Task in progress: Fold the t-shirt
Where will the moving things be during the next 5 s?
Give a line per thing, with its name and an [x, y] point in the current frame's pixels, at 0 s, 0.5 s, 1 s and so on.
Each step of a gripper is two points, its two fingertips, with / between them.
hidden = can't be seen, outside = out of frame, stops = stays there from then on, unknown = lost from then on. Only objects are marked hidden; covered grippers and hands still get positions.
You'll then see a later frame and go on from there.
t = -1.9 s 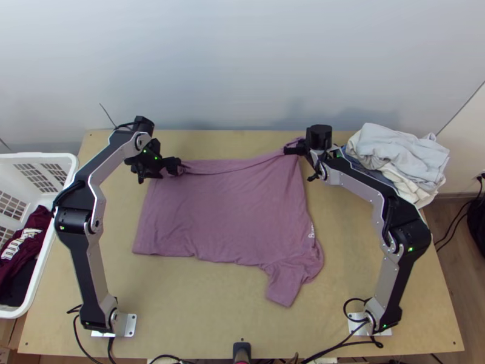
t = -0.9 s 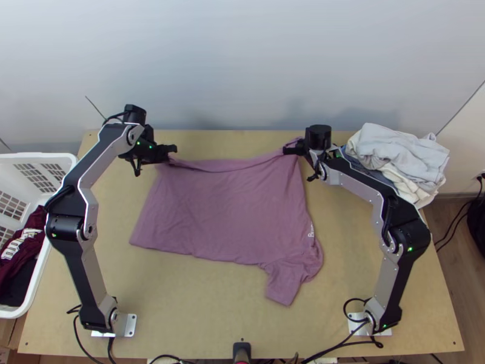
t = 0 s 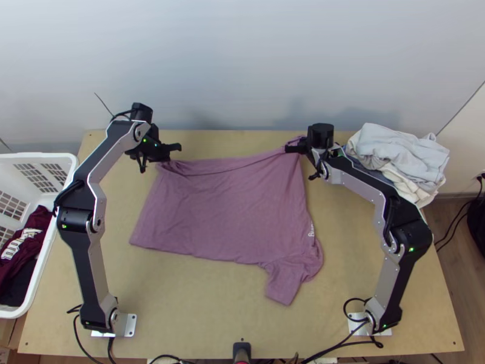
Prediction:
mauve t-shirt: [233, 213] [232, 209] [231, 205] [230, 201] [230, 201] [230, 201] [230, 200] [230, 196] [230, 191] [230, 192] [229, 198]
robot's left gripper: [167, 158]/[167, 158] [159, 136]/[159, 136] [152, 127]/[152, 127] [154, 129]/[154, 129] [155, 132]/[155, 132] [155, 133]/[155, 133] [154, 134]/[154, 134] [154, 132]/[154, 132] [150, 129]/[150, 129] stops
robot's right gripper: [305, 136]/[306, 136] [302, 126]/[303, 126] [286, 130]/[289, 130] [266, 133]/[288, 134] [274, 138]/[294, 142] [276, 142]/[295, 148] [279, 141]/[291, 145] [284, 123]/[285, 123] [287, 102]/[287, 102] [275, 113]/[275, 113] [246, 151]/[246, 151]

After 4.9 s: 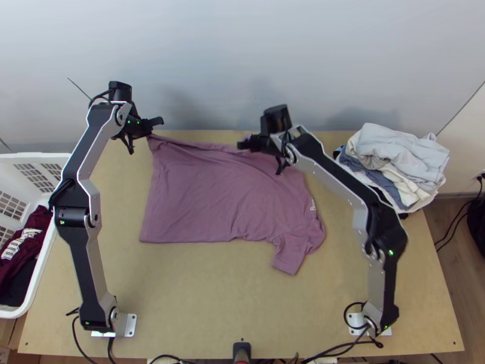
robot's right gripper: [250, 140]/[250, 140] [240, 197]/[241, 197] [241, 177]/[263, 172] [239, 170]/[261, 168] [252, 160]/[273, 159] [257, 160]/[268, 160] [259, 161]/[260, 161] [261, 156]/[268, 156] [256, 160]/[272, 159] [261, 161]/[266, 160] [266, 162]/[266, 162]

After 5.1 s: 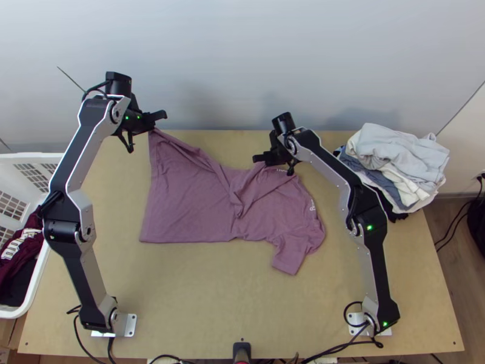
mauve t-shirt: [225, 202] [227, 199] [232, 193] stops
robot's right gripper: [267, 161]/[268, 161] [294, 139]/[294, 139] [321, 133]/[322, 133] [289, 136]/[301, 140] [249, 155]/[263, 155] [246, 156]/[260, 151] [250, 152]/[258, 149] [254, 149]/[261, 146] [242, 146]/[262, 142] [238, 155]/[260, 150] [245, 156]/[265, 152]

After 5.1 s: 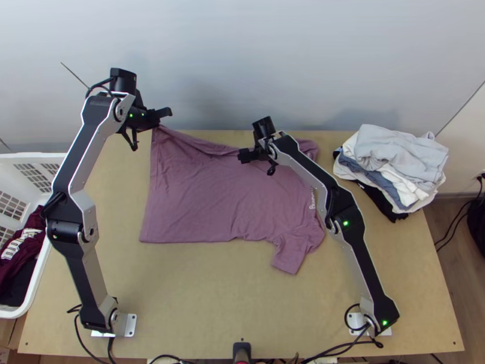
mauve t-shirt: [232, 194] [232, 194] [232, 194] [232, 193] [232, 193] [230, 185] [226, 179] [224, 184] [225, 195] [227, 199] [228, 199]
robot's left gripper: [156, 123]/[156, 123] [156, 123]/[156, 123] [157, 122]/[157, 122] [157, 121]/[157, 121] [153, 118]/[153, 118] [142, 112]/[142, 112] [132, 106]/[132, 106] [133, 118]/[133, 118] [138, 149]/[138, 149] [133, 169]/[133, 169] [128, 181]/[140, 177]
robot's right gripper: [246, 156]/[266, 152] [253, 152]/[266, 150] [258, 145]/[258, 145] [262, 139]/[262, 139] [270, 126]/[271, 126] [295, 101]/[295, 101] [297, 97]/[297, 97] [294, 118]/[295, 118] [294, 158]/[294, 158] [297, 184]/[297, 184] [283, 195]/[301, 192]

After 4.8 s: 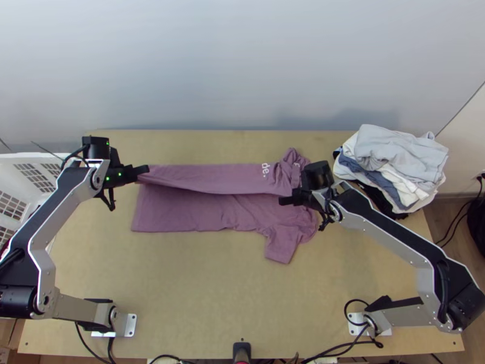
mauve t-shirt: [227, 199] [228, 199] [228, 199] [228, 199] [228, 199] [228, 199] [228, 199] [228, 199] [227, 196] [226, 187] [230, 180]
robot's left gripper: [134, 174]/[134, 174] [128, 193]/[150, 187] [122, 219]/[146, 214] [126, 228]/[143, 223] [131, 227]/[140, 224] [136, 227]/[136, 227] [134, 225]/[134, 225] [133, 224]/[133, 224] [132, 221]/[132, 221] [129, 196]/[129, 196] [130, 168]/[130, 168]
robot's right gripper: [293, 191]/[295, 191] [279, 197]/[304, 193] [294, 214]/[320, 210] [301, 232]/[327, 227] [297, 238]/[322, 231] [285, 252]/[309, 245] [279, 260]/[297, 253] [287, 249]/[288, 248] [294, 223]/[294, 223] [297, 184]/[297, 184] [297, 156]/[297, 156]

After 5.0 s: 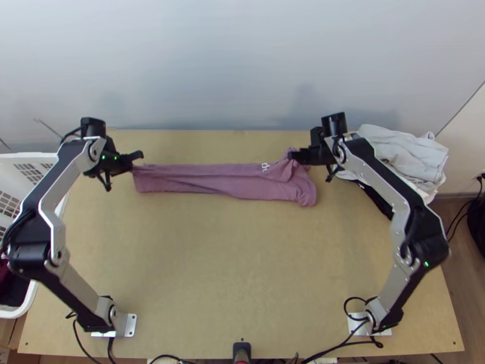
mauve t-shirt: [230, 180] [234, 177] [234, 177] [234, 177] [234, 177] [234, 177] [232, 176] [228, 175] [214, 175] [226, 176] [239, 177]
robot's left gripper: [130, 168]/[130, 168] [142, 165]/[144, 164] [136, 176]/[156, 170] [128, 178]/[150, 172] [131, 183]/[152, 177] [146, 182]/[149, 182] [143, 176]/[144, 175] [137, 165]/[138, 165] [121, 164]/[121, 163] [145, 149]/[146, 149] [214, 155]/[215, 155]
robot's right gripper: [297, 156]/[297, 156] [298, 148]/[298, 148] [286, 149]/[306, 151] [279, 141]/[302, 143] [269, 147]/[292, 148] [259, 155]/[282, 154] [244, 169]/[267, 166] [239, 186]/[260, 183] [243, 155]/[266, 156] [265, 159]/[288, 162] [278, 159]/[300, 163]

